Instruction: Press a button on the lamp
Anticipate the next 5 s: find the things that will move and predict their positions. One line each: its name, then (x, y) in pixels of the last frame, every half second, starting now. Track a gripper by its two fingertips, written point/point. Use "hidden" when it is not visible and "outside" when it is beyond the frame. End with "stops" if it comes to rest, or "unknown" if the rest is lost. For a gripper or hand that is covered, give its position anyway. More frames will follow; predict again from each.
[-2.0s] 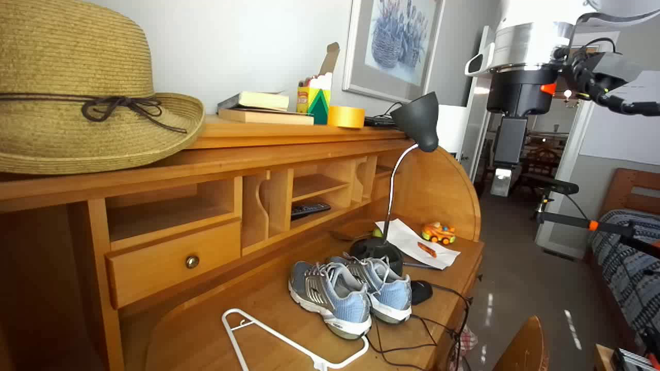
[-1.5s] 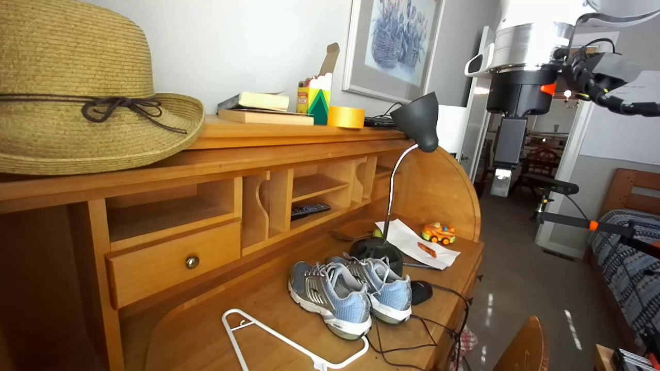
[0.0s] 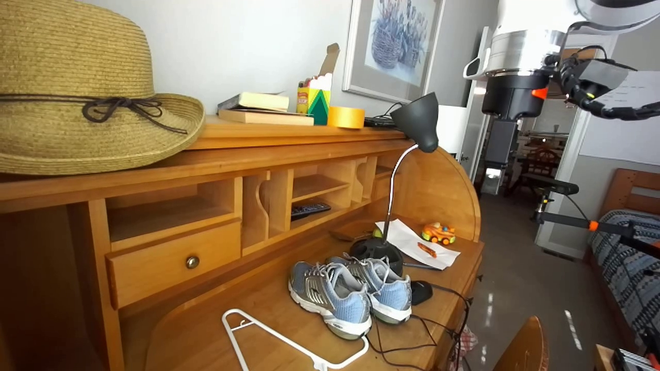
gripper: (494, 184)/(489, 194) (477, 191)/(465, 197) (456, 194)/(445, 203) (428, 200)/(425, 204) (408, 206)/(407, 206) (397, 203)/(397, 203) (405, 205)/(405, 205) (399, 209)/(399, 209) (393, 206)/(393, 206) (381, 211)/(381, 211) (379, 209)/(379, 209)

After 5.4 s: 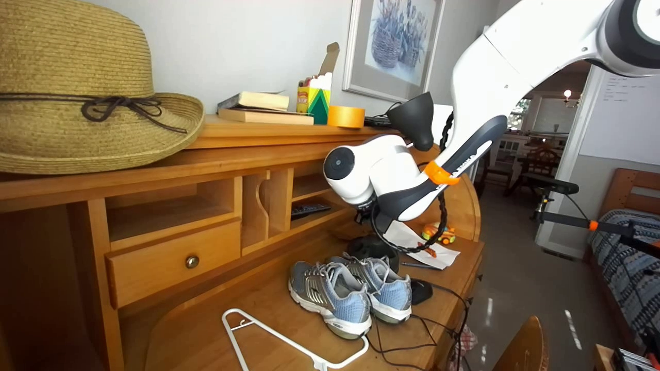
gripper: (375, 211)/(375, 211) (368, 219)/(368, 219) (367, 220)/(367, 220) (368, 221)/(368, 221) (371, 226)/(371, 226) (369, 230)/(369, 230) (368, 230)/(368, 230) (368, 230)/(368, 230) (367, 230)/(367, 230) (353, 227)/(353, 227) (339, 229)/(339, 230)

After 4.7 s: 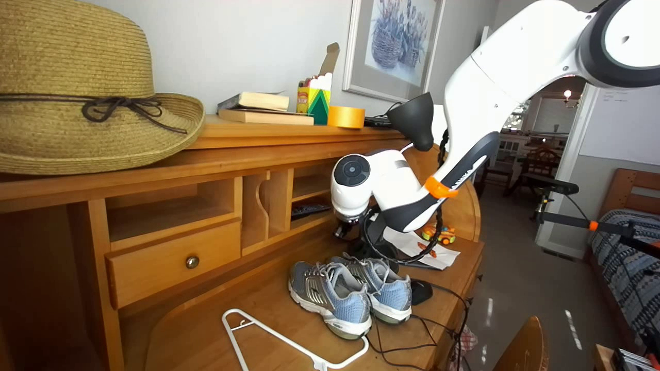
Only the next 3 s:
gripper: (348, 227)/(348, 228) (339, 229)/(339, 229) (344, 230)/(344, 230) (350, 227)/(349, 227) (378, 233)/(378, 233) (396, 205)/(395, 205) (430, 156)/(425, 158)

